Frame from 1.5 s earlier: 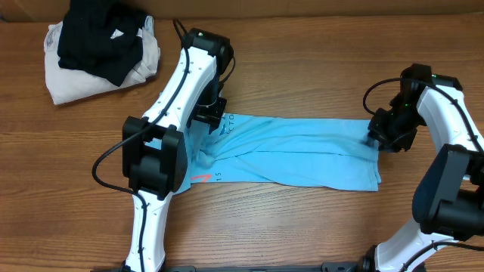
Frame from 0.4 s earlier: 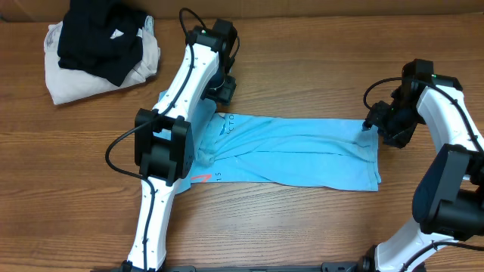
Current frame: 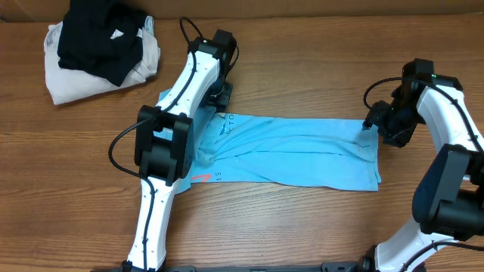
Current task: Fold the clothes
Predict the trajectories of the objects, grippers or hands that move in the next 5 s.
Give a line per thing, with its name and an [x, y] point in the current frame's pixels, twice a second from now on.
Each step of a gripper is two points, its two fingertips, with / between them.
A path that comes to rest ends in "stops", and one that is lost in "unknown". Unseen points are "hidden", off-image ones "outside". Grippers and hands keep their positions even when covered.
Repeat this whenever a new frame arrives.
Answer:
light blue T-shirt: [256, 149] [257, 149] [258, 150] [260, 150] [260, 150] [260, 150] [256, 147] [252, 144] [249, 141] stops
robot's left gripper: [204, 104]/[218, 108] [195, 101]/[195, 101] [175, 108]/[175, 108] [156, 134]/[158, 134] [136, 142]/[172, 139] [149, 143]/[179, 139] [162, 150]/[166, 149] [158, 119]/[158, 119] [155, 117]/[155, 117] [156, 119]/[156, 119] [166, 118]/[166, 118]
robot's right gripper: [364, 129]/[383, 141] [364, 129]/[383, 141] [363, 130]/[384, 142] [363, 131]/[384, 143] [362, 131]/[385, 144] [361, 134]/[385, 147] [360, 133]/[383, 147] [355, 138]/[377, 152] [358, 153]/[367, 159] [373, 162]/[373, 162] [349, 129]/[349, 129]

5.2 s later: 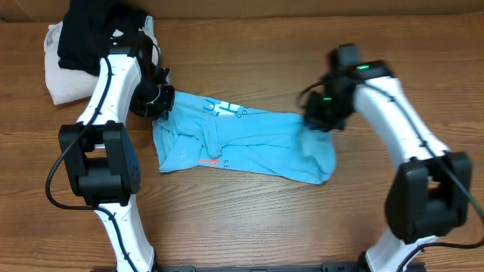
light blue T-shirt: [239, 138] [238, 136] [238, 134] [260, 140] [271, 143] [271, 143] [271, 143] [271, 142] [275, 141] [278, 139] [280, 138]
robot's left gripper: [166, 118]/[167, 118] [166, 117]/[166, 117] [181, 101]/[181, 101] [271, 125]/[271, 125] [286, 121]/[317, 140] [215, 35]/[255, 40] [176, 33]/[217, 31] [173, 35]/[213, 33] [171, 36]/[212, 34] [171, 37]/[211, 36] [188, 57]/[226, 64]
robot's right gripper: [307, 125]/[307, 125] [258, 126]/[269, 129] [311, 100]/[321, 106] [359, 99]/[368, 106] [363, 100]/[373, 107] [324, 99]/[334, 103] [243, 109]/[262, 105] [249, 126]/[260, 123] [276, 123]/[276, 123] [316, 111]/[334, 114] [311, 119]/[331, 124]

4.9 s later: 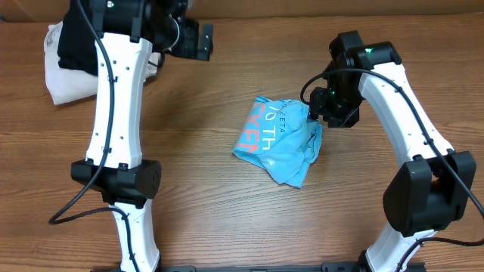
light blue T-shirt: [281, 138] [280, 138] [280, 138] [278, 138] [275, 135] [271, 132] [268, 131] [268, 131] hidden hidden hidden
robot's left gripper: [176, 49]/[215, 53] [247, 113]/[276, 132] [242, 138]/[267, 157] [219, 124]/[246, 143] [218, 98]/[246, 116] [283, 128]/[303, 157] [276, 134]/[290, 156] [273, 139]/[273, 140] [242, 68]/[243, 69] outside outside
robot's right gripper: [309, 121]/[328, 125] [351, 112]/[370, 122] [353, 111]/[372, 122] [353, 110]/[371, 120] [353, 109]/[372, 120] [355, 110]/[378, 123] stops

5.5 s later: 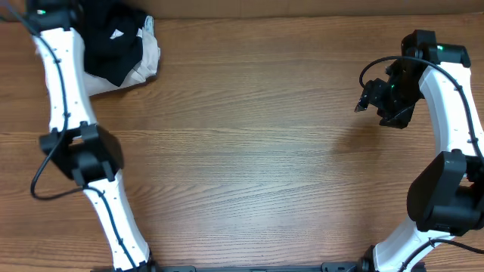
light blue T-shirt: hidden [85, 23] [85, 23] [97, 23] [100, 24] [102, 25] stops
robot's left gripper: [46, 1]/[48, 1] [113, 0]/[114, 0] [102, 7]/[141, 11] outside [86, 36]/[119, 32] [70, 31]/[109, 27] [39, 2]/outside [41, 4]/[89, 1] stops
robot's right gripper: [356, 111]/[380, 123] [356, 111]/[380, 123] [356, 109]/[380, 121] [356, 108]/[380, 120] [355, 108]/[378, 120] [370, 74]/[408, 91] [402, 61]/[448, 75] [404, 98]/[458, 95] [394, 66]/[451, 55] [342, 145]/[384, 137] [337, 158]/[376, 151]

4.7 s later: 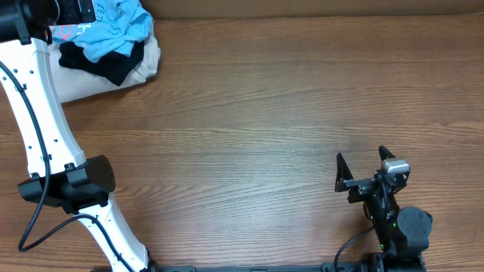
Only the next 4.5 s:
robot's left gripper: [41, 5]/[89, 1] [41, 5]/[89, 1] [41, 5]/[89, 1] [44, 5]/[92, 2] [102, 54]/[152, 61] [105, 108]/[157, 114] [111, 144]/[159, 147] [122, 158]/[164, 159] stops

